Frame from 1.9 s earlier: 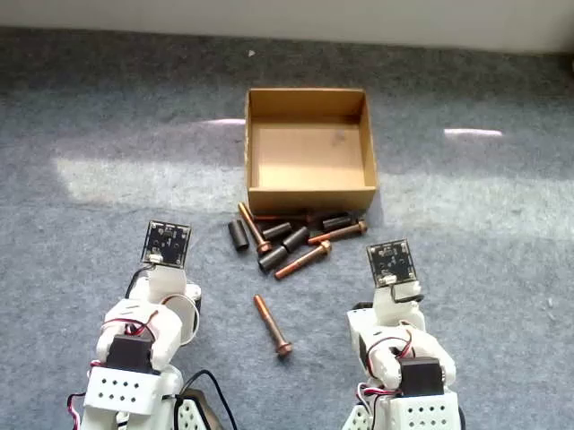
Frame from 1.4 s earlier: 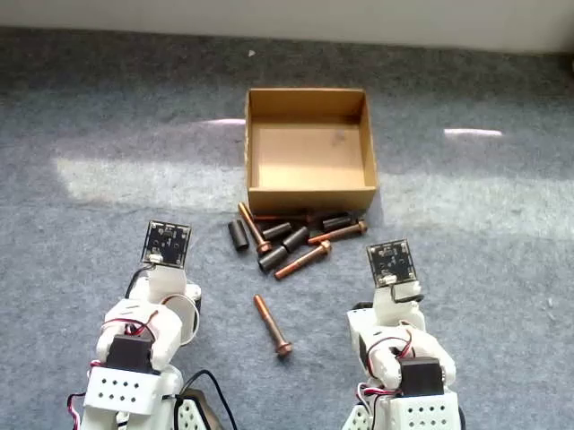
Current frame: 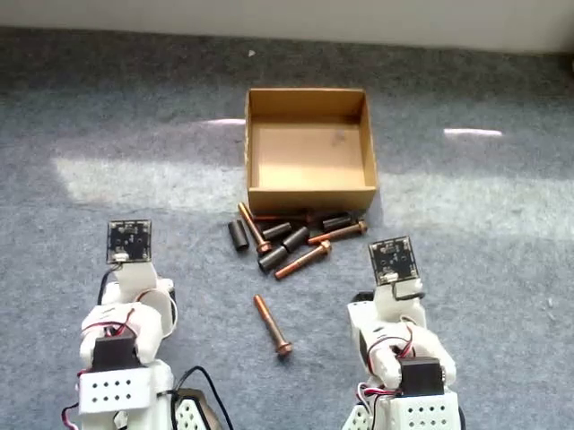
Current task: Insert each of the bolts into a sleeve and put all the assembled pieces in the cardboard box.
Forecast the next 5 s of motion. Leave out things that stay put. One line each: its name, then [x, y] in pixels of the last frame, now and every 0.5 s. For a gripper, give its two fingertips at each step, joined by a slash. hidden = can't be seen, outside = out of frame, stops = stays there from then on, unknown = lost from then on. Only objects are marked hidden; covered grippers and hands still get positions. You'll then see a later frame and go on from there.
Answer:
right gripper: [369, 297]/[376, 295] [372, 265]/[379, 263] [354, 245]/[364, 241] [326, 241]/[342, 237] [297, 239]/[319, 237] [281, 238]/[306, 239] [286, 239]/[307, 245] [293, 244]/[309, 250] [297, 244]/[311, 248] [300, 239]/[315, 241] [324, 245]/[340, 246]

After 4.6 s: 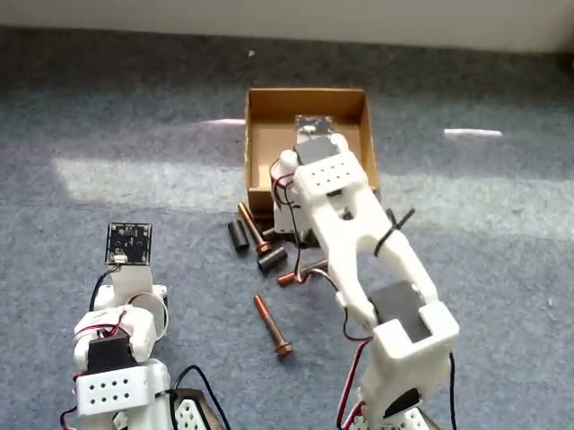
black sleeve: hidden hidden [364, 262] [367, 265] [384, 263] [396, 262] [400, 262] [410, 264] [414, 265] stops
left gripper: [142, 302]/[149, 302] [142, 302]/[149, 302] [142, 302]/[149, 302] [142, 302]/[149, 302] [136, 276]/[143, 276] [133, 248]/[140, 249] [176, 244]/[185, 249] [247, 247]/[257, 259] [288, 250]/[305, 272] [303, 252]/[318, 276] [309, 257]/[319, 275]
right gripper: [300, 238]/[316, 239] [330, 247]/[346, 248] [355, 262]/[372, 265] [357, 264]/[376, 269] [373, 262]/[392, 268] [386, 261]/[404, 267] [389, 261]/[408, 268] [399, 261]/[418, 269] stops

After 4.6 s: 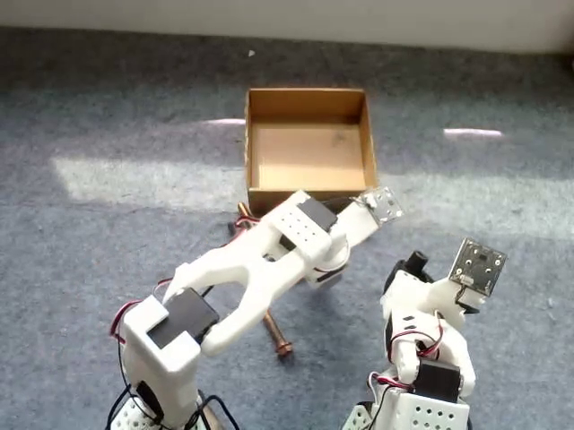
black sleeve: [414, 265] [414, 265] [414, 265] [414, 265] [407, 264] [394, 262] [351, 244] [308, 225] [297, 227] [287, 240] [285, 243]
copper bolt: hidden hidden hidden hidden hidden [279, 227] [262, 210] [245, 193] [237, 189] [223, 185] [257, 200]
left gripper: [305, 253]/[319, 277] [310, 258]/[319, 274] [312, 258]/[318, 269] [309, 250]/[317, 261] [298, 233]/[309, 242] [282, 216]/[295, 222] [259, 199]/[276, 206] [237, 185]/[259, 191] [222, 179]/[244, 183] [199, 173]/[219, 169] [235, 188]/[257, 182]
right gripper: [403, 262]/[422, 271] [403, 262]/[422, 271] [403, 262]/[422, 271] [403, 262]/[422, 271] [395, 261]/[414, 269] [383, 260]/[402, 267] [338, 243]/[360, 245] [293, 225]/[318, 221] [283, 230]/[306, 221] [274, 244]/[296, 233] [272, 245]/[294, 234]

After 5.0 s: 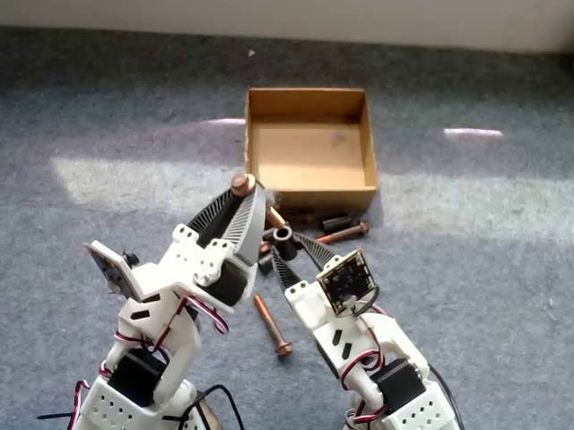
black sleeve: [285, 243] [288, 241] [291, 240] [292, 239] [292, 240] [291, 240] [292, 239] [291, 236] [289, 229] [301, 225] [325, 222]
copper bolt: [257, 200] [262, 204] [267, 209] [269, 211] [269, 211] [273, 214] [278, 217] [280, 219] [285, 223] [300, 221] [325, 218]
left gripper: [235, 188]/[257, 182] [242, 192]/[263, 188] [248, 196]/[269, 194] [251, 197]/[272, 196] [251, 197]/[272, 196] [256, 201]/[277, 201] [260, 204]/[282, 206] [263, 207]/[286, 211] [269, 212]/[294, 222] [264, 210]/[294, 223] [224, 201]/[245, 208]
right gripper: [272, 245]/[294, 234] [275, 245]/[297, 233] [278, 245]/[300, 232] [279, 245]/[301, 231] [278, 245]/[300, 232] [278, 246]/[299, 230] [279, 246]/[298, 228] [279, 243]/[296, 223] [280, 238]/[296, 215] [292, 231]/[311, 214] [312, 222]/[336, 216]

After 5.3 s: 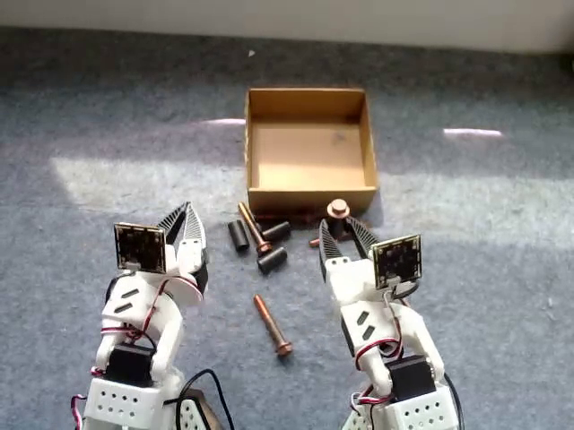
black sleeve: [336, 221] [348, 234] [351, 223] [341, 178] [335, 146] hidden hidden hidden [356, 172] stops
copper bolt: [337, 217] [348, 229] [351, 218] [341, 174] [335, 142] hidden hidden hidden [357, 168] stops
left gripper: [187, 202]/[191, 202] [175, 220]/[180, 220] [169, 230]/[174, 230] [169, 230]/[174, 230] [169, 230]/[174, 230] [169, 230]/[174, 230] [168, 230]/[173, 230] [150, 228]/[155, 228] stops
right gripper: [324, 219]/[348, 218] [335, 233]/[359, 232] [339, 225]/[362, 223] [331, 182]/[352, 180] [327, 151]/[344, 149] [337, 166]/[357, 165] [343, 165]/[369, 166] [306, 193]/[333, 195] [265, 243]/[291, 245] [261, 254]/[284, 260] [269, 258]/[286, 263]

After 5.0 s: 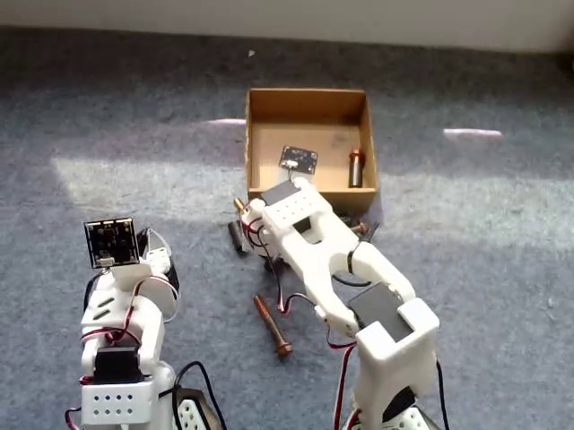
black sleeve: [277, 262] [283, 265] hidden hidden [377, 240] [377, 240] [391, 242] [411, 244] [426, 244] [441, 243] [443, 242]
left gripper: [145, 228]/[151, 228] [145, 228]/[151, 228] [145, 228]/[151, 228] [146, 230]/[152, 231] [152, 234]/[158, 236] [180, 246]/[185, 250] [209, 260]/[211, 267] [229, 275]/[228, 288] [249, 294]/[246, 314] [269, 313]/[263, 340] [278, 320]/[271, 343]
right gripper: [269, 258]/[286, 263] [274, 265]/[292, 265] [319, 268]/[337, 265] [349, 255]/[367, 256] [364, 244]/[383, 247] [366, 239]/[386, 245] [380, 240]/[400, 246] [400, 240]/[419, 248] [416, 239]/[434, 248] [431, 237]/[449, 248] [433, 236]/[451, 247]

